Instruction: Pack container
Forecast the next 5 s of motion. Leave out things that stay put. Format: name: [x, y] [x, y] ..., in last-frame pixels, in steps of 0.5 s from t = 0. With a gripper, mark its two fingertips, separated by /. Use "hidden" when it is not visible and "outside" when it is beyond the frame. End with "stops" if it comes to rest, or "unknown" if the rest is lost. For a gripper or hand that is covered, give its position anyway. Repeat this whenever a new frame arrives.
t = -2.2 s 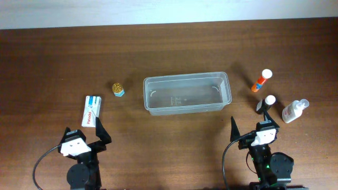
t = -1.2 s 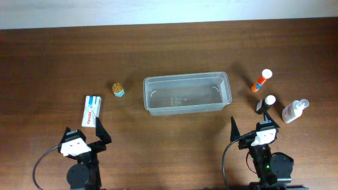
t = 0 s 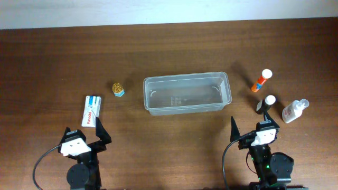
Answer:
orange tube with white cap: [261, 81] [261, 81] [261, 81] hidden [261, 81] [261, 81] [261, 81] [261, 80] [262, 80] [250, 70] [226, 65]
robot's left gripper: [70, 128]/[97, 119] [70, 128]/[97, 119] [59, 116]/[89, 106] [65, 106]/[95, 97] [70, 105]/[99, 97] stops
robot's right gripper: [233, 118]/[260, 112] [233, 118]/[260, 112] [243, 100]/[272, 98] [241, 90]/[269, 90] [261, 64]/[291, 67] [250, 74]/[275, 77] [254, 76]/[269, 78] [257, 77]/[266, 78] [259, 77]/[264, 78] [259, 64]/[262, 64] [224, 69]/[227, 68]

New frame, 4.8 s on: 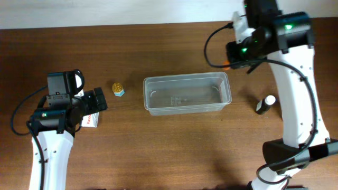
orange tube with white cap: [233, 55] [217, 79] [217, 81] stops
dark bottle with white cap: [266, 105] [266, 105] [266, 105] [266, 105] [266, 105] [266, 105] [266, 105] [265, 105] [265, 105] [264, 103] [252, 81]
robot's right gripper: [232, 61]/[235, 61] [215, 80]/[219, 79] [213, 82]/[222, 80] [210, 83]/[225, 79] [211, 83]/[227, 79] [267, 68]/[299, 76] [257, 93]/[282, 102] [254, 99]/[273, 106] [259, 101]/[268, 104] [261, 103]/[266, 104] [247, 85]/[251, 85]

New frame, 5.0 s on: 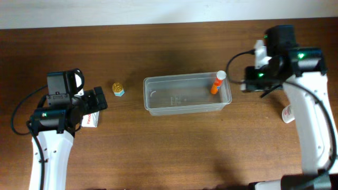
dark bottle with white cap: [252, 81] [232, 87] [220, 93] [212, 94] [206, 98] stops
white bottle with clear cap: [294, 111] [294, 111] [294, 111] [294, 111] [294, 111] hidden [294, 111] [294, 111] [294, 111] [293, 110] [277, 102]
robot's right gripper: [247, 85]/[251, 85] [224, 88]/[228, 87] [219, 92]/[222, 91] [215, 92]/[225, 91] [215, 92]/[225, 91] [247, 71]/[273, 75] [294, 96]/[320, 111] [283, 103]/[307, 114] [288, 105]/[300, 111] [291, 106]/[296, 109] [290, 107]/[294, 109]

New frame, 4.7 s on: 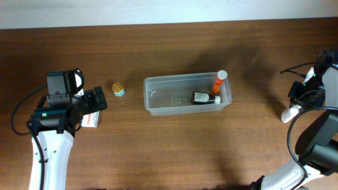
white bottle with clear cap: [293, 110] [266, 97] [239, 83] [221, 75] [216, 74] [210, 82] stops
robot's left gripper: [73, 104]/[101, 96] [73, 104]/[101, 96] [73, 104]/[101, 96] [73, 104]/[101, 96] [73, 104]/[101, 96] [73, 104]/[101, 96] [73, 104]/[101, 96] [73, 104]/[101, 96] [72, 100]/[100, 92] [99, 79]/[123, 76] [111, 90]/[124, 89]
robot's right gripper: [291, 107]/[296, 109] [289, 103]/[293, 105] [241, 79]/[246, 79] [217, 76]/[222, 75] [212, 76]/[216, 76] [208, 82]/[212, 81] [201, 82]/[217, 80] [209, 77]/[230, 73] [263, 79]/[291, 89] [252, 97]/[278, 106] [252, 97]/[278, 106]

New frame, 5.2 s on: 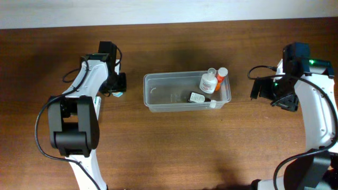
small jar with gold lid: [117, 90] hidden hidden hidden hidden hidden hidden hidden [194, 88] stops
robot's left gripper: [113, 91]/[124, 90] [115, 91]/[123, 90] [129, 63]/[139, 63] [172, 83]/[181, 86] [183, 84]/[191, 87] [191, 88]/[200, 91] [192, 87]/[200, 90] [190, 87]/[202, 91] [183, 87]/[198, 93] [82, 68]/[113, 64] [66, 111]/[92, 103]

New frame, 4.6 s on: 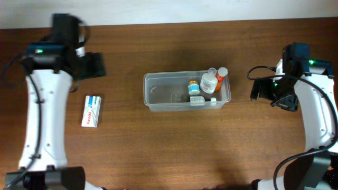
white Panadol box: [91, 111] [91, 111] [91, 111] [92, 112] [99, 81] [148, 77] [163, 84] [166, 87] [170, 92] stops
robot's left gripper: [68, 77]/[99, 70] [72, 113]/[98, 107] [82, 116]/[104, 113] [88, 117]/[99, 115] [97, 85]/[106, 84] [149, 72]/[157, 77] [160, 80]/[166, 85] [162, 84]/[168, 89] [158, 81]/[172, 94] [85, 51]/[116, 53] [62, 74]/[93, 68]
robot's right gripper: [252, 97]/[278, 106] [252, 97]/[278, 106] [252, 97]/[278, 106] [252, 97]/[278, 106] [252, 97]/[278, 106] [259, 102]/[287, 112] [256, 116]/[284, 126] [256, 115]/[284, 125] [256, 114]/[284, 124] [258, 102]/[286, 111] [261, 96]/[289, 103]

